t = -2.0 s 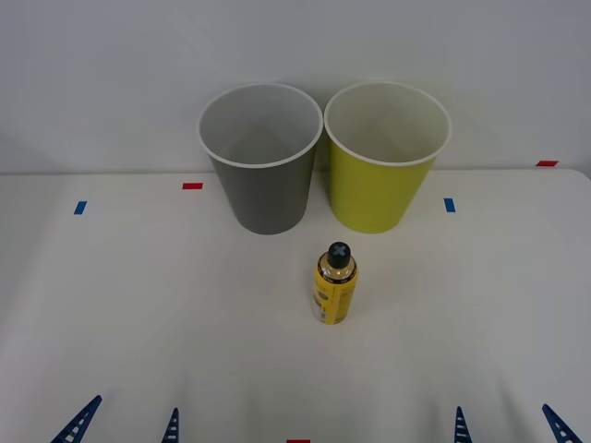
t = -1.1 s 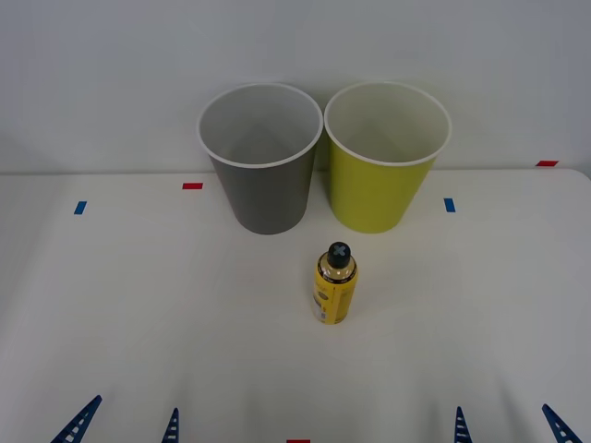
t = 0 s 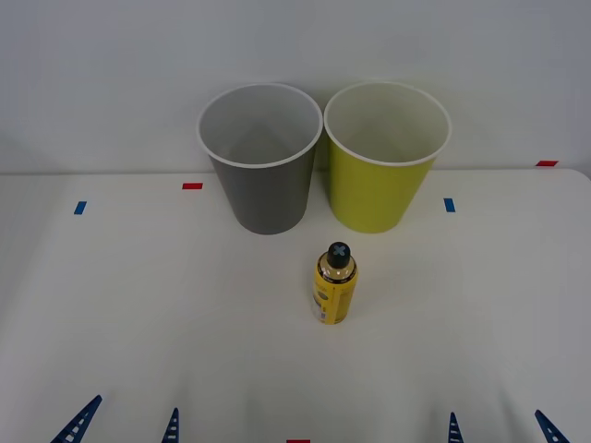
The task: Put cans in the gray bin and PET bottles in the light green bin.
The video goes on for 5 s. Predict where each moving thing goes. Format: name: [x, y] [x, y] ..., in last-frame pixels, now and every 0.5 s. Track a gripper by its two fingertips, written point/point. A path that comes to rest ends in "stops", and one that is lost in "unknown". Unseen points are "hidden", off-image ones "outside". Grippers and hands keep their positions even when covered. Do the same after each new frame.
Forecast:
yellow PET bottle with black cap: [334, 286] [334, 286] [334, 286] [334, 286] [334, 286] [334, 286] [335, 286] [344, 286] [346, 274] [356, 252] [371, 215]
robot's right gripper: [453, 417]/[532, 415] [433, 415]/[511, 406] [378, 382]/[448, 361] [345, 352]/[410, 329] [321, 317]/[382, 295] [309, 290]/[368, 269] [306, 275]/[360, 256] [327, 267]/[338, 263] [331, 256]/[339, 254] [339, 237]/[347, 234] [348, 198]/[357, 195]

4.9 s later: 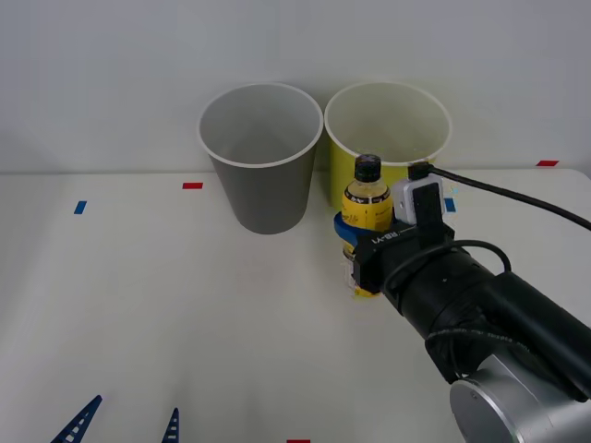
yellow PET bottle with black cap: [366, 229] [386, 177] [407, 110] [408, 50] [405, 35] [398, 37] [378, 101] [371, 159] [391, 171] [398, 166] [397, 165]
robot's right gripper: [347, 211]/[356, 208] [360, 163]/[370, 160] [387, 93]/[398, 91] [390, 29]/[401, 29] [392, 0]/outside [385, 15]/[395, 15] [367, 21]/[394, 18] [346, 6]/outside [363, 15]/[443, 4] [394, 118]/[472, 104] [405, 189]/[479, 179]

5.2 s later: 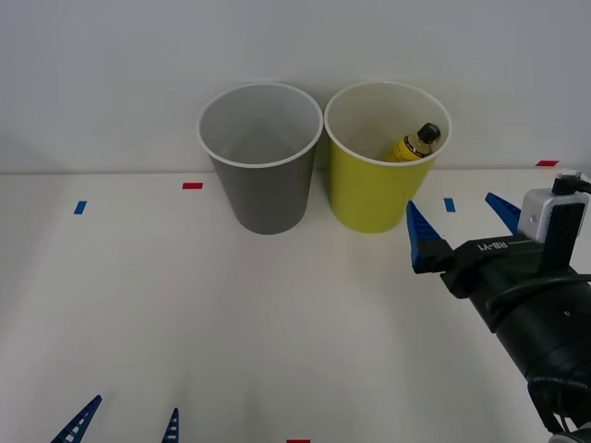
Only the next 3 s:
robot's right gripper: [409, 205]/[482, 198] [402, 209]/[474, 199] [411, 260]/[481, 252] [442, 318]/[516, 311] [463, 383]/[541, 378] [464, 422]/[544, 416] [463, 424]/[544, 417]

